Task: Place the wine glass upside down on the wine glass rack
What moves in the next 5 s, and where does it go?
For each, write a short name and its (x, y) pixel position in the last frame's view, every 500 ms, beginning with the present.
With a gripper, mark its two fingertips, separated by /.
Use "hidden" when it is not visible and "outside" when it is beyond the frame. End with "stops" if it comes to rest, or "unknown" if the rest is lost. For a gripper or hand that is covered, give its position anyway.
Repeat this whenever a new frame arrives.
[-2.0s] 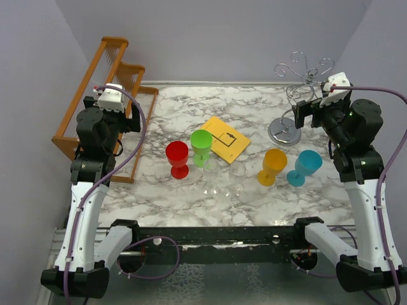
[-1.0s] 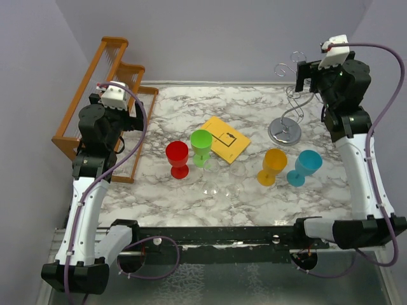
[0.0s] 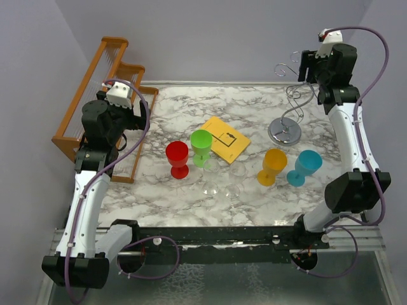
chrome wire wine glass rack: (298, 100) (298, 100) (297, 100) (292, 100) (284, 99) (279, 100) stops
robot's left gripper: (124, 103)/(151, 109) (125, 103)/(152, 110) (126, 103)/(152, 110) (128, 103)/(153, 110) (129, 103)/(154, 111) (130, 103)/(155, 111) (131, 103)/(156, 111) (133, 104)/(157, 112) stops
robot's right gripper: (301, 67)/(320, 66) (303, 69)/(314, 67) (303, 69)/(312, 68) (295, 67)/(303, 66) (285, 65)/(293, 65) (272, 64)/(279, 65) (273, 64)/(281, 64) (279, 67)/(288, 66) (281, 69)/(293, 67) (284, 71)/(293, 69) (280, 69)/(288, 68)

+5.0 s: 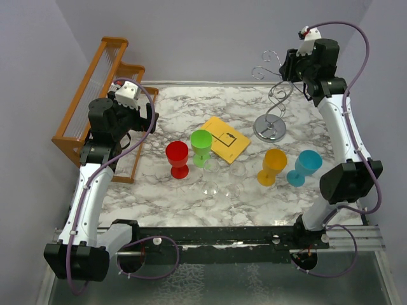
chrome wire wine glass rack: (280, 99) (270, 100) stops
red wine glass: (178, 159) (178, 159) (178, 159) (178, 159) (178, 159) (178, 159) (182, 139) (189, 97) (197, 55) (213, 59) (219, 60)
robot's left gripper: (135, 106)/(159, 114) (135, 106)/(159, 114) (136, 105)/(160, 114) (140, 107)/(163, 117) (158, 124)/(175, 139) (169, 136)/(179, 150) (174, 144)/(174, 145) (159, 102)/(159, 102) (178, 45)/(179, 45) (196, 49)/(196, 50) (199, 50)/(200, 51)
robot's right gripper: (280, 69)/(288, 68) (267, 70)/(275, 69) (260, 70)/(267, 69) (266, 72)/(273, 71) (266, 74)/(285, 70) (279, 77)/(306, 65) (275, 87)/(301, 73) (261, 84)/(281, 65) (243, 73)/(255, 63) (237, 73)/(245, 69) (239, 70)/(239, 70)

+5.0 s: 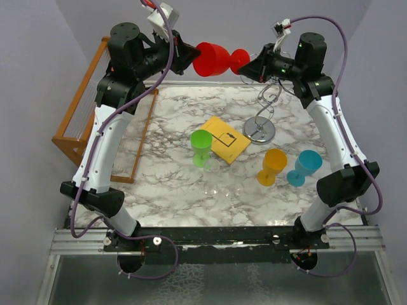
red wine glass: (219, 60) (237, 49) (270, 13) (268, 32) (266, 48) (263, 60) (263, 59) (268, 63) (272, 67) (275, 68) (274, 64)
robot's left gripper: (199, 50)/(200, 51) (182, 47)/(203, 59) (173, 55)/(195, 69) (176, 60)/(197, 75) (176, 62)/(197, 77) (177, 63)/(197, 79) (177, 63)/(197, 79) (178, 65)/(198, 81) stops
robot's right gripper: (239, 70)/(239, 69) (262, 56)/(263, 55) (301, 19)/(302, 18) (297, 29)/(298, 29) (288, 45)/(289, 44) (283, 45)/(284, 44) (284, 42)/(284, 41) (287, 46)/(288, 45) (289, 52)/(290, 51) (297, 52)/(297, 51) (296, 47)/(296, 46)

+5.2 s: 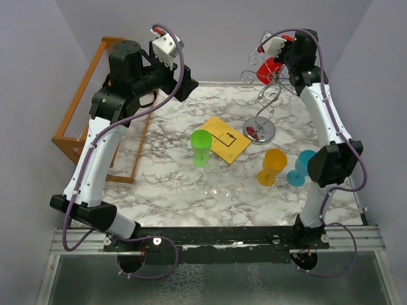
red wine glass: (273, 62) (272, 69) (277, 73) (281, 74) (279, 74) (280, 75) (278, 72) (275, 71) (273, 71) (276, 74) (277, 74)
robot's left gripper: (179, 66)/(198, 83) (179, 66)/(198, 83) (179, 67)/(198, 84) (178, 67)/(198, 84) (178, 67)/(197, 84) (178, 68)/(197, 85) (178, 69)/(197, 86) (178, 69)/(197, 86) (180, 81)/(198, 97) (188, 103)/(203, 117) (197, 125)/(203, 133)
robot's right gripper: (295, 46)/(296, 45) (289, 51)/(290, 49) (288, 52)/(290, 48) (287, 53)/(292, 46) (285, 55)/(290, 48) (285, 58)/(290, 50) (284, 59)/(290, 51) (280, 58)/(286, 50) (291, 57)/(300, 49) (296, 54)/(325, 37) (287, 64)/(315, 47)

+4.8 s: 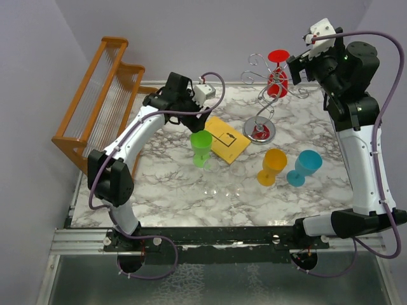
green wine glass: (201, 147) (200, 144) (195, 122) (195, 79) (211, 59) (214, 62) (214, 63) (224, 57) (231, 57) (235, 64) (240, 71)
robot's left gripper: (193, 117)/(204, 129) (200, 133)/(201, 135) (189, 114)/(190, 114) (184, 64)/(184, 64) (193, 49)/(194, 50) (198, 52)/(198, 52) (198, 54)/(199, 55) (172, 47)/(193, 62) (161, 49)/(187, 65) (162, 51)/(187, 67) (162, 52)/(188, 68)
robot's right gripper: (290, 61)/(318, 43) (286, 65)/(313, 49) (279, 67)/(301, 51) (245, 74)/(259, 60) (233, 73)/(241, 66) (233, 68)/(237, 65) (235, 66)/(235, 66) (250, 52)/(251, 51) (255, 48)/(256, 47) (258, 49)/(259, 48) (260, 58)/(260, 57)

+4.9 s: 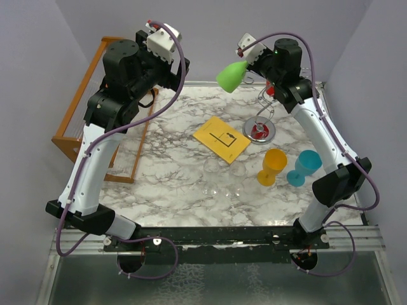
green wine glass: (238, 70) (247, 78) (251, 78) (247, 69) (244, 69) (244, 74) (244, 74) (245, 74) (253, 81) stops
robot's left gripper: (162, 52)/(188, 68) (162, 52)/(188, 68) (162, 52)/(188, 69) (163, 53)/(188, 69) (163, 54)/(188, 70) (164, 56)/(188, 73) (164, 56)/(189, 73) (166, 60)/(189, 77) (168, 66)/(190, 83) (169, 71)/(191, 88) (173, 77)/(193, 94)
robot's right gripper: (259, 56)/(260, 55) (266, 61)/(267, 60) (266, 61)/(267, 60) (264, 52)/(265, 51) (259, 52)/(260, 51) (258, 57)/(259, 56) (259, 62)/(260, 60) (258, 65)/(260, 62) (260, 65)/(262, 60) (261, 68)/(264, 61) (263, 69)/(266, 62)

